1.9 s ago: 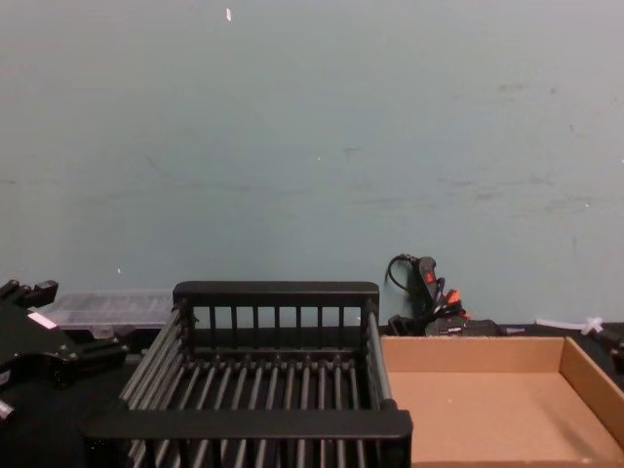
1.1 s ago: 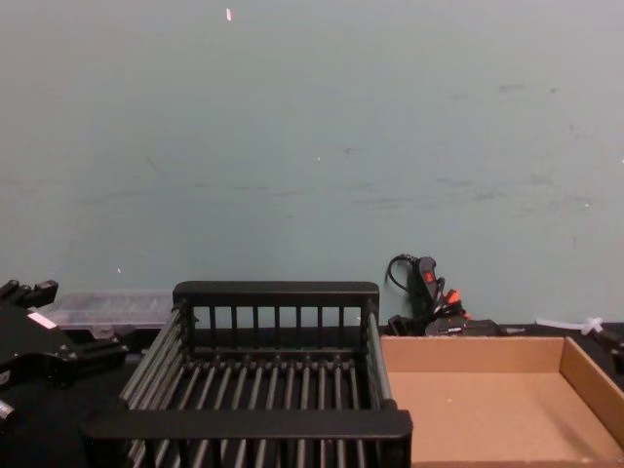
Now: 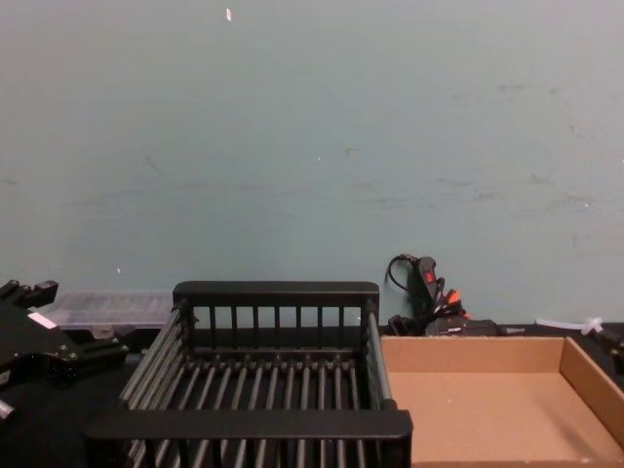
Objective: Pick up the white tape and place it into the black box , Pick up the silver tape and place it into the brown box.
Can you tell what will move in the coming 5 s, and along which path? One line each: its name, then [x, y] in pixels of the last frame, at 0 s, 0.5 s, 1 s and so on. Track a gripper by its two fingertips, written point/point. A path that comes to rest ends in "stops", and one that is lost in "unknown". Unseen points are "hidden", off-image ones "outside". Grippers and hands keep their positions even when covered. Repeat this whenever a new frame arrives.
robot's right gripper: [605, 327]/outside [605, 327]/outside [604, 324]/outside [597, 318]/outside [590, 326]/outside [592, 364]/outside [594, 425]/outside outside outside outside outside

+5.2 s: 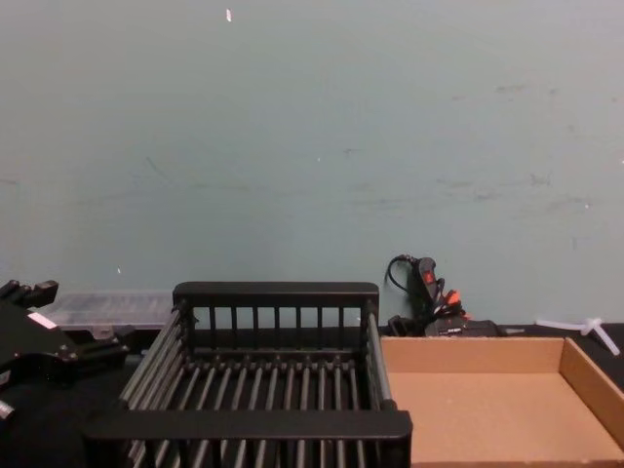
silver duct tape roll: hidden hidden hidden hidden hidden hidden [587, 414] [562, 343] [530, 336] [508, 366] [505, 382]
robot's right gripper: outside outside outside outside outside outside [596, 368]/[607, 363] [574, 298]/[585, 294] [534, 293]/[545, 290] [514, 333]/[525, 329] [515, 354]/[525, 351]

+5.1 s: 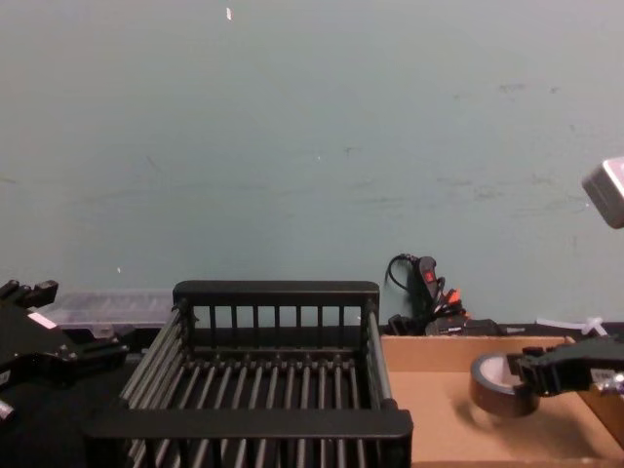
silver duct tape roll: [505, 384] [507, 392] [510, 400] [512, 407] stops
robot's right gripper: [515, 353]/[526, 350] [502, 356]/[533, 347] [488, 361]/[547, 342] [487, 361]/[549, 342] [488, 329]/[550, 311] [496, 322]/[560, 300] [500, 397]/[562, 359] outside/[537, 446] outside outside outside

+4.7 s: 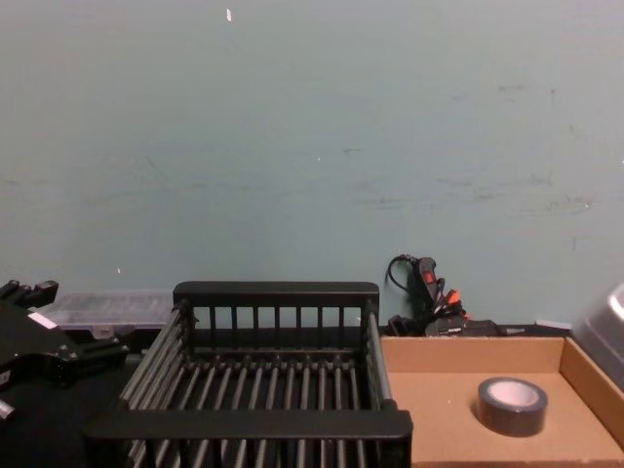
white tape roll: hidden hidden hidden hidden hidden hidden hidden hidden [425, 459] [401, 410] [371, 349]
robot's right gripper: outside outside outside outside outside outside outside outside [457, 432]/[464, 425] [436, 355]/[443, 349] [399, 307]/[406, 303]

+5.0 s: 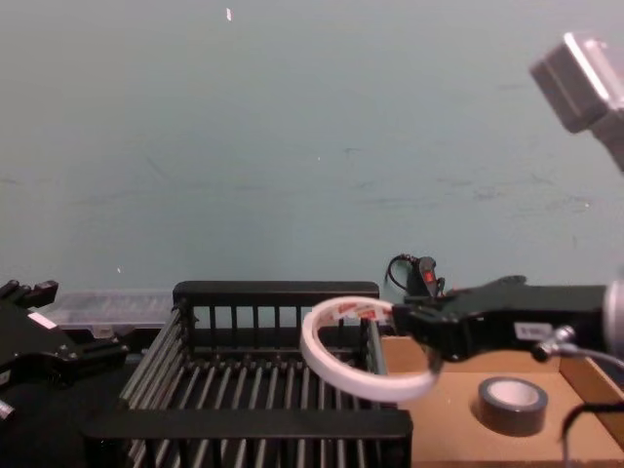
white tape roll: [371, 349] [328, 321] [293, 318] [281, 341] [284, 359] [291, 413] stops
robot's right gripper: [399, 307]/[406, 303] [362, 290]/[370, 287] [323, 278]/[331, 275] [314, 310]/[321, 307] [312, 312]/[323, 308] [295, 318]/[334, 303] [282, 320]/[346, 297] [303, 260]/[369, 242] [396, 219]/[464, 205] [512, 250]/[585, 236] [557, 297]/outside

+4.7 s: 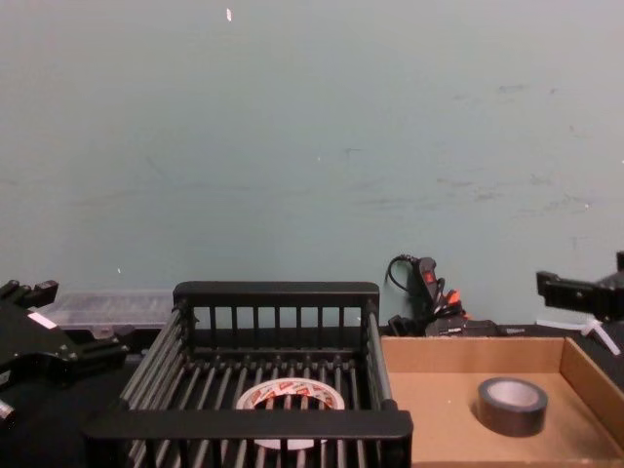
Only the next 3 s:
robot's right gripper: [541, 269]/[616, 254] [557, 301]/outside stops

